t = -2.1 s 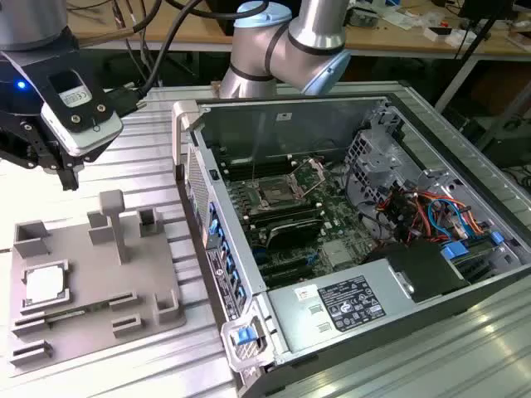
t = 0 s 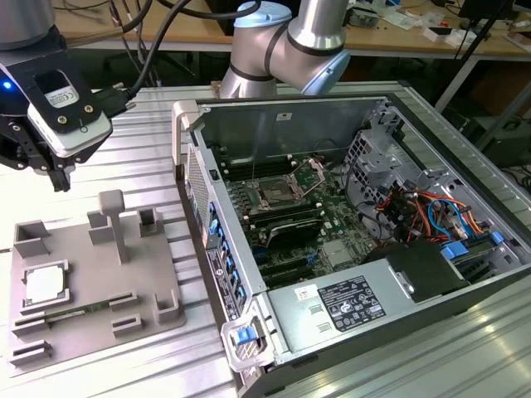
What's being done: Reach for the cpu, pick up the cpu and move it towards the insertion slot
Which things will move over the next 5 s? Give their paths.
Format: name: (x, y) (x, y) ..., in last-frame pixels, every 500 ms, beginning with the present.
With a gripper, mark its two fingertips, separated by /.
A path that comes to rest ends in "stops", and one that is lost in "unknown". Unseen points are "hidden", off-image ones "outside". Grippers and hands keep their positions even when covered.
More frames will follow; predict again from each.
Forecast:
gripper: (64, 188)/(63, 188) (60, 189)/(59, 189) (57, 189)/(57, 189) (55, 190)/(55, 190) (52, 190)/(52, 190) (50, 190)/(50, 190) (48, 191)/(48, 191) (48, 191)/(47, 191) stops

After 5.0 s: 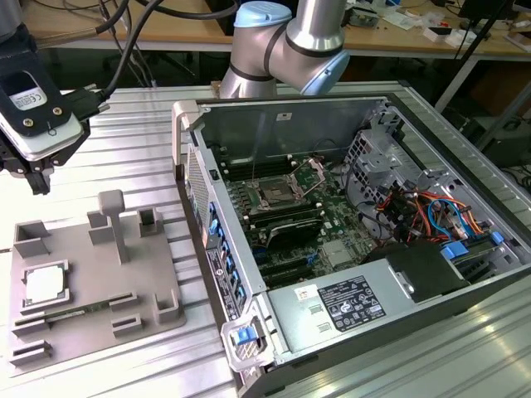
gripper: (44, 191)/(44, 191) (44, 191)/(43, 191) (40, 192)/(40, 192) (38, 192)/(37, 192) (44, 191)/(31, 193) (54, 190)/(20, 194) (58, 193)/(6, 201) (53, 199)/outside (54, 205)/outside stops

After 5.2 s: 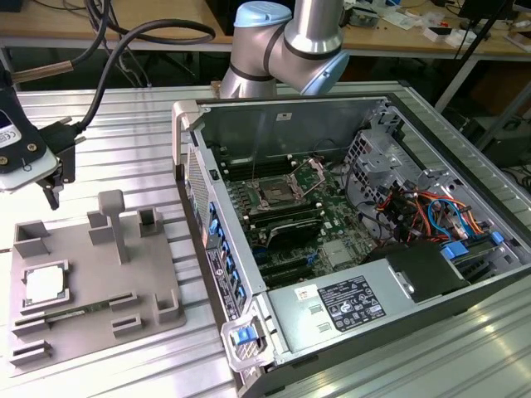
gripper: (54, 206)/outside (55, 208)/outside (56, 210)/outside (56, 210)/outside (56, 210)/outside (56, 211)/outside (58, 214)/(2, 224) (60, 218)/(5, 228) (63, 225)/(9, 234) (64, 235)/(11, 245) (64, 244)/(12, 255)

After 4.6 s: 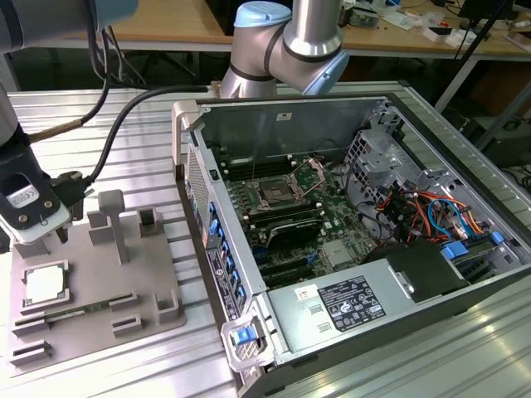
gripper: (64, 237)/(11, 247) (64, 245)/(12, 256) (66, 251)/(14, 261) (67, 253)/(16, 264) (67, 254)/(16, 264) (67, 255)/(16, 266) (67, 256)/(16, 267) (66, 258)/(15, 269) (64, 262)/(14, 273) (66, 265)/(15, 276) (69, 268)/(15, 280)

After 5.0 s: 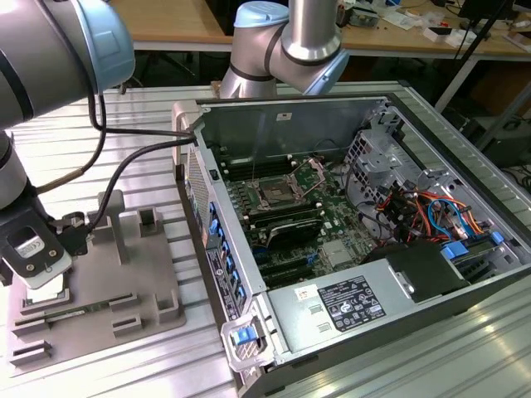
gripper: (69, 268)/(15, 280) (71, 272)/(17, 284) (72, 276)/(19, 288) (73, 278)/(21, 290) (74, 280)/(22, 292) (74, 281)/(23, 292) (71, 282)/(26, 292) (71, 281)/(26, 292) (71, 281)/(26, 292) (67, 283)/(31, 291) (67, 283)/(31, 291)

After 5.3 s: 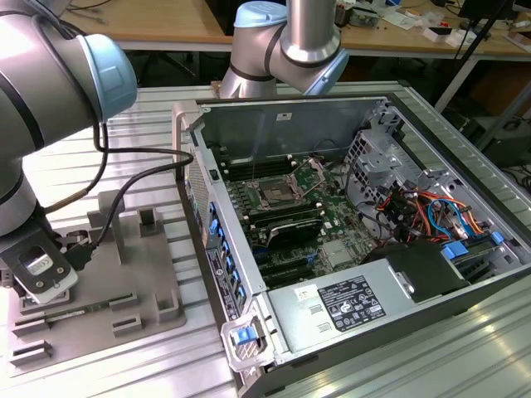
white CPU in gray carrier frame: (44, 284) (43, 281) (42, 280) (42, 280) (42, 280) (41, 278) (41, 277) (41, 277) (39, 273) (38, 271) (37, 269)
gripper: (67, 282)/(30, 290) (64, 278)/(27, 286) (64, 278)/(27, 286) (64, 278)/(27, 286) (64, 278)/(26, 286) (63, 276)/(25, 284) (63, 275)/(24, 283) (62, 275)/(24, 283) (61, 272)/(22, 280) stops

